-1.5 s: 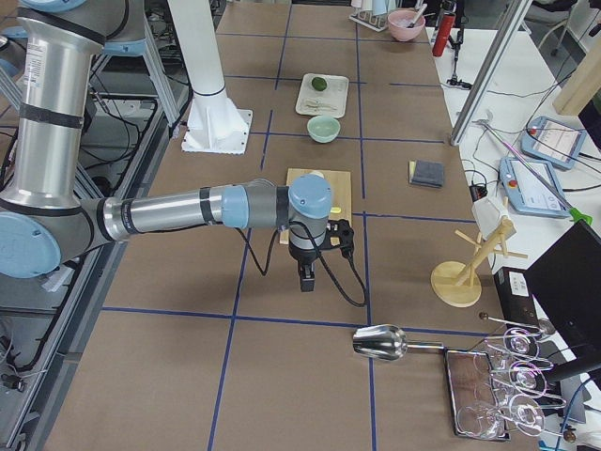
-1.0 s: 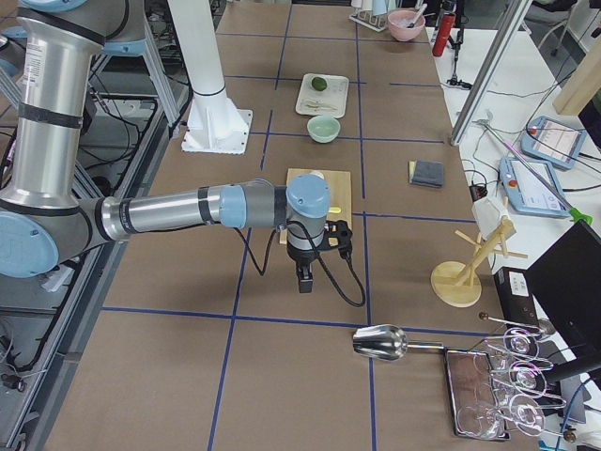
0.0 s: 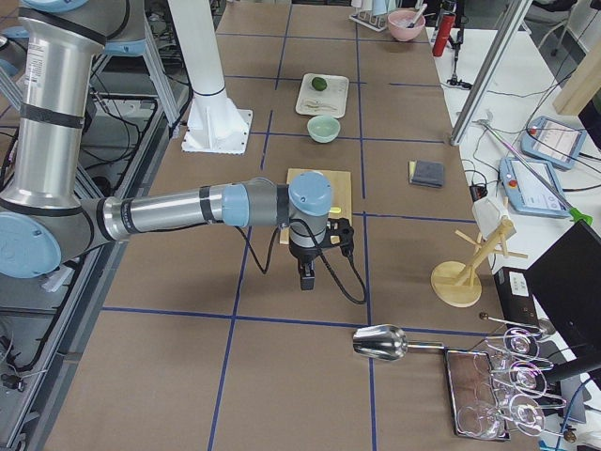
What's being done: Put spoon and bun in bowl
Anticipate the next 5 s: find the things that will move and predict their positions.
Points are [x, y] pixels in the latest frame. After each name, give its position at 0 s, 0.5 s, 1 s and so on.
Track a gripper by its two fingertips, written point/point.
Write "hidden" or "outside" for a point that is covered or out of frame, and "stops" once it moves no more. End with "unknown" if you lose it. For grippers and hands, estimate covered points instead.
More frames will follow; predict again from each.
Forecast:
white spoon: [319, 104] [319, 104] [319, 104] [319, 104] [319, 104] [319, 104] [319, 105] [319, 105] [324, 110] [327, 116] [330, 123]
robot's left gripper: [334, 1]/[326, 4] [339, 29]/[332, 32] [338, 68]/[332, 74] [328, 90]/[323, 98] [329, 98]/[324, 107] [329, 102]/[325, 109] [328, 106]/[326, 109] [327, 106]/[326, 107] [330, 107]/[330, 108] [337, 119]/[336, 120] [339, 118]/[337, 123]
robot's right gripper: [301, 254]/[305, 285] [300, 251]/[303, 282] [299, 244]/[303, 275] [299, 238]/[305, 268] [298, 239]/[305, 268] [298, 237]/[304, 267] [298, 236]/[304, 265] [298, 234]/[304, 263] [298, 229]/[303, 258] [299, 225]/[304, 254] [298, 223]/[303, 252]

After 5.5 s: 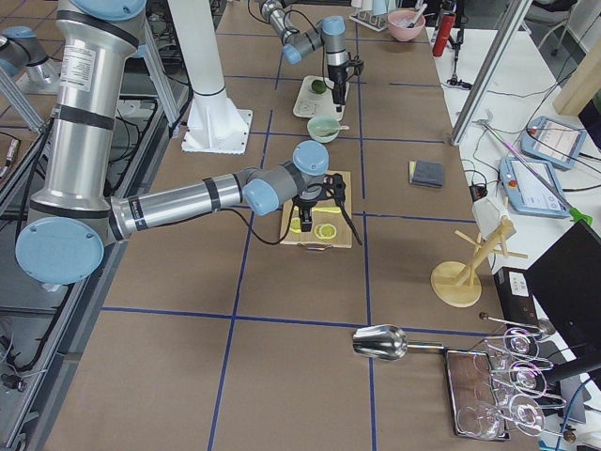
white bun: hidden [316, 177] [316, 177] [316, 177] [316, 177] [316, 177] [318, 164] [320, 139] [322, 115] [321, 121] [320, 127]
robot's left gripper: [343, 105]/[339, 112] [350, 71]/[345, 78] [359, 45]/[353, 52] [360, 43]/[354, 51] [360, 43]/[354, 51] [360, 44]/[354, 53] [360, 44]/[354, 53] [360, 42]/[354, 51] stops
robot's right gripper: [301, 200]/[304, 227] [303, 163]/[303, 185] [305, 156]/[305, 175] [313, 163]/[313, 181] [316, 169]/[315, 184] [316, 173]/[316, 182] [317, 162]/[316, 170] [321, 127]/[319, 135] [324, 111]/[321, 119] [325, 114]/[320, 125] [324, 112]/[318, 128]

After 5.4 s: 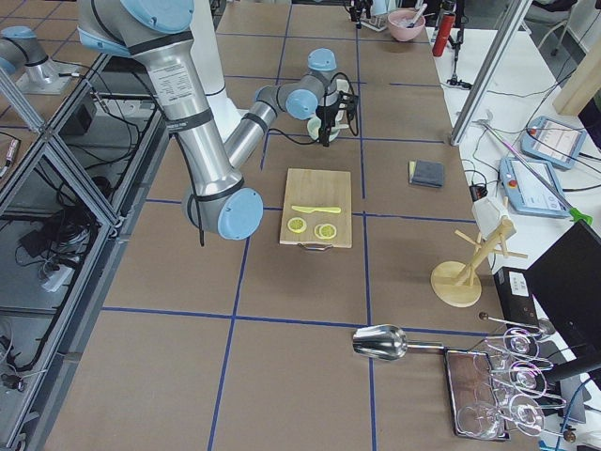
robot's left gripper: [368, 19]/[359, 28] outside/[344, 5] outside outside outside outside outside outside stops
robot's right gripper: [331, 128]/[326, 146] [342, 169]/[342, 191] [337, 211]/[341, 237] [334, 233]/[340, 262] [327, 244]/[332, 274] [324, 253]/[330, 284] [324, 264]/[330, 294] [324, 259]/[330, 290] stops

